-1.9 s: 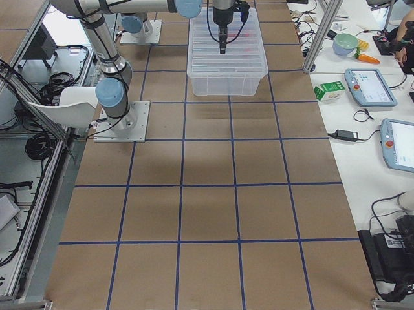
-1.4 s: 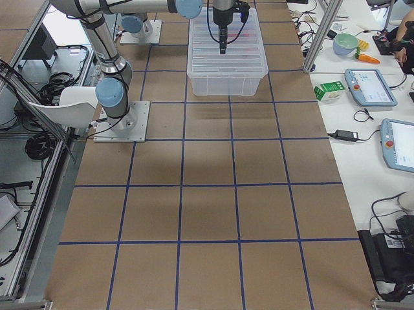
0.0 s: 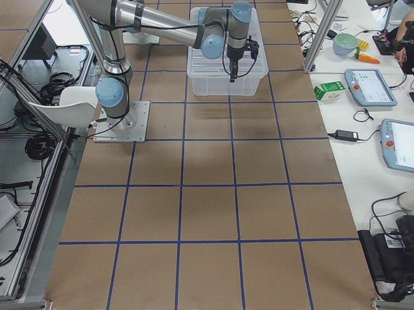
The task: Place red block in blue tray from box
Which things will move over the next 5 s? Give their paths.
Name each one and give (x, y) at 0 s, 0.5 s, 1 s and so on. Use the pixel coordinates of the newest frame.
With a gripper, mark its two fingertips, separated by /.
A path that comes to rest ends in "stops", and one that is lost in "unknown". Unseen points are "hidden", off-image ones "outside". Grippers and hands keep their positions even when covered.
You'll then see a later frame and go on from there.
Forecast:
clear plastic box lid: (227, 41) (227, 44) (228, 46) (228, 50) (227, 56) (227, 62) (226, 67) stops
robot's left gripper: outside outside outside outside outside outside outside (221, 2)/(221, 9) (222, 10)/(222, 16) (225, 19)/(223, 24) (224, 27)/(222, 32)
robot's right gripper: (232, 68)/(232, 81) (232, 72)/(233, 85) (233, 79)/(235, 92) (234, 86)/(237, 100) (234, 92)/(238, 106) (234, 99)/(238, 114) (232, 108)/(236, 123) (232, 109)/(236, 125) (234, 104)/(237, 119) (229, 81)/(233, 98) (225, 69)/(226, 85)

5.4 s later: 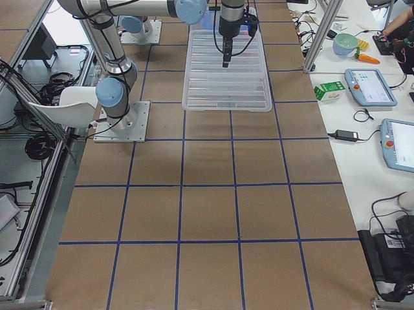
robot's left gripper: (224, 30)/(222, 35) (225, 35)/(223, 40) (225, 37)/(223, 42) (225, 39)/(225, 42) (228, 31)/(227, 34) (230, 10)/(229, 13) outside outside (226, 11)/(227, 13) (225, 17)/(225, 19) (225, 18)/(226, 21)
robot's right gripper: (226, 53)/(225, 67) (227, 48)/(228, 61) (228, 47)/(228, 61) (228, 48)/(229, 61) (228, 47)/(229, 61) (229, 47)/(230, 60) (230, 51)/(231, 65) (226, 70)/(231, 85) (221, 87)/(226, 105) (221, 104)/(225, 122) (222, 114)/(223, 132)

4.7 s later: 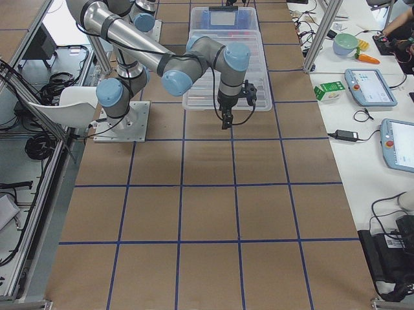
clear plastic box lid: (226, 69) (227, 69) (227, 69) (228, 65) (228, 56) (228, 46) (227, 43) stops
robot's left gripper: (225, 18)/(225, 20) (225, 15)/(227, 20) (228, 2)/(229, 8) outside outside outside outside outside stops
robot's right gripper: (222, 110)/(225, 128) (221, 115)/(222, 132) (222, 114)/(221, 132) (224, 109)/(223, 125) (228, 96)/(228, 111) (232, 85)/(232, 99) (233, 78)/(234, 92) (236, 76)/(237, 90) (234, 57)/(236, 71) (223, 42)/(224, 55) (221, 39)/(223, 52)

